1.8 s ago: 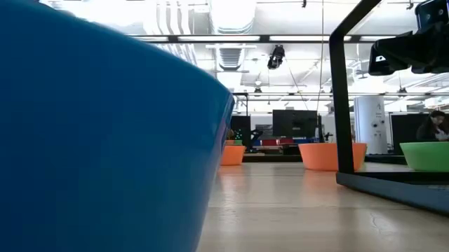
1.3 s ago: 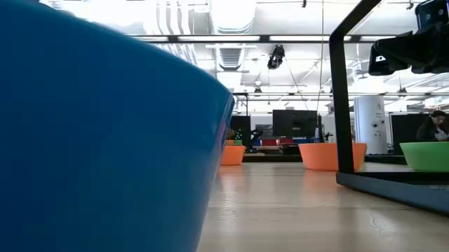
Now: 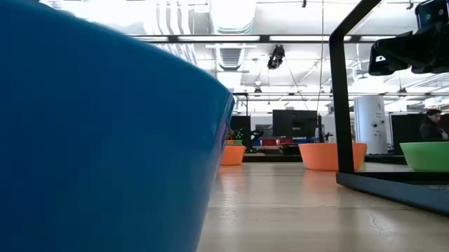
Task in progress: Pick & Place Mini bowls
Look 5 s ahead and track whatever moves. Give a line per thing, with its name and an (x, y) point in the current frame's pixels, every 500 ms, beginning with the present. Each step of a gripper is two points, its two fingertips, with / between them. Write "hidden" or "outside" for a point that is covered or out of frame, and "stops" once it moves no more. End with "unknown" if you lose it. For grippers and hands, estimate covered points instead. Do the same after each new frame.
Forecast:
robot's left gripper: (108, 63)/(108, 63) (108, 63)/(108, 63) (108, 63)/(108, 63) (108, 63)/(108, 63) (108, 63)/(108, 63) (106, 51)/(106, 51) (112, 46)/(112, 46) (124, 53)/(124, 53) (129, 50)/(129, 50) stops
robot's right gripper: (376, 45)/(376, 45) (376, 45)/(376, 45) (376, 44)/(376, 44) (376, 31)/(376, 31) (376, 31)/(376, 31) (376, 28)/(376, 28) (376, 31)/(376, 31) (376, 31)/(375, 31) (356, 21)/(356, 21) (352, 49)/(352, 50) (346, 49)/(346, 49)

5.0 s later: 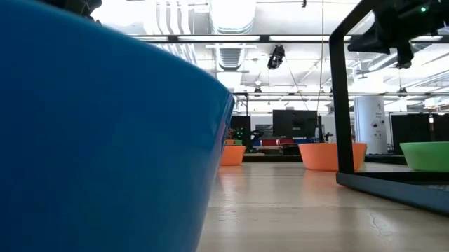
green mini bowl: (346, 155) (346, 155) (346, 155) (346, 155) (346, 155) (346, 155) (346, 155) (346, 155) (348, 153) (349, 141) (350, 122)
robot's right gripper: (346, 49)/(346, 49) (343, 69)/(343, 69) (341, 102)/(341, 102) (338, 113)/(338, 113) (331, 120)/(334, 120) (333, 134)/(341, 133) (333, 147)/(342, 145) (332, 155)/(340, 152) (335, 153)/(335, 153) (332, 140)/(332, 140) (331, 113)/(331, 113)

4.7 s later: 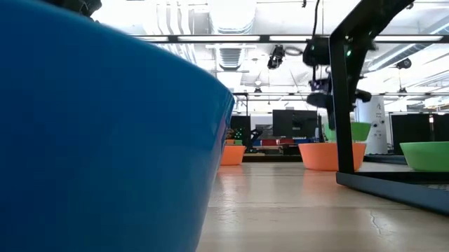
green mini bowl: (347, 132) (352, 115) (371, 112) (404, 106) (436, 100) hidden hidden hidden hidden hidden hidden
robot's right gripper: (331, 129)/(331, 129) (337, 108)/(337, 108) (356, 102)/(356, 102) (399, 90)/(399, 90) outside outside outside outside outside stops

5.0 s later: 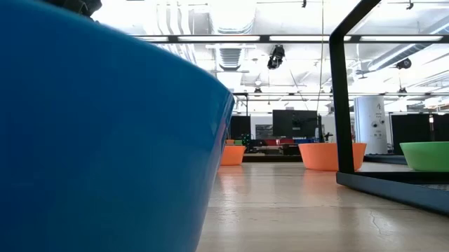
orange mini bowl: (333, 156) (333, 156) (333, 156) (333, 156) (333, 156) (333, 156) (333, 156) (333, 156) (333, 156) (333, 155) (333, 141)
robot's right gripper: outside outside outside (368, 41)/(369, 45) (335, 63)/(337, 66) (341, 88)/(343, 89) (351, 109)/(354, 109) (353, 122)/(356, 122) (351, 133)/(353, 134) (352, 140)/(355, 141) (349, 156)/(352, 156)

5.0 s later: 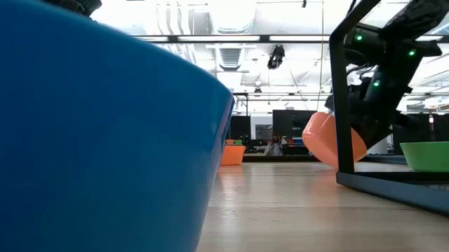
orange mini bowl: (334, 141) (321, 150) (321, 152) (321, 155) (321, 156) (323, 156) (327, 156) (330, 156) (332, 129) (375, 89) (428, 70)
robot's right gripper: (351, 156)/(353, 156) (339, 144)/(341, 145) (339, 144)/(341, 144) (331, 136)/(334, 137) (337, 143)/(339, 144) (341, 147)/(343, 148) (343, 154)/(345, 154) (343, 153)/(343, 153) (337, 127)/(337, 127) (370, 91)/(370, 91) outside

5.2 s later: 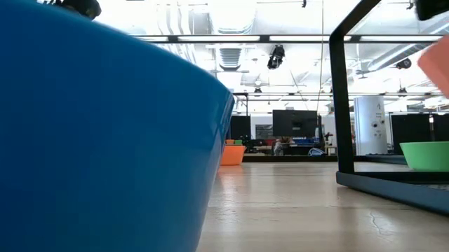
robot's left gripper: (126, 60)/(126, 60) (122, 55)/(122, 55) (116, 40)/(116, 40) (118, 15)/(118, 15) (145, 6)/(145, 6) outside outside outside outside outside outside

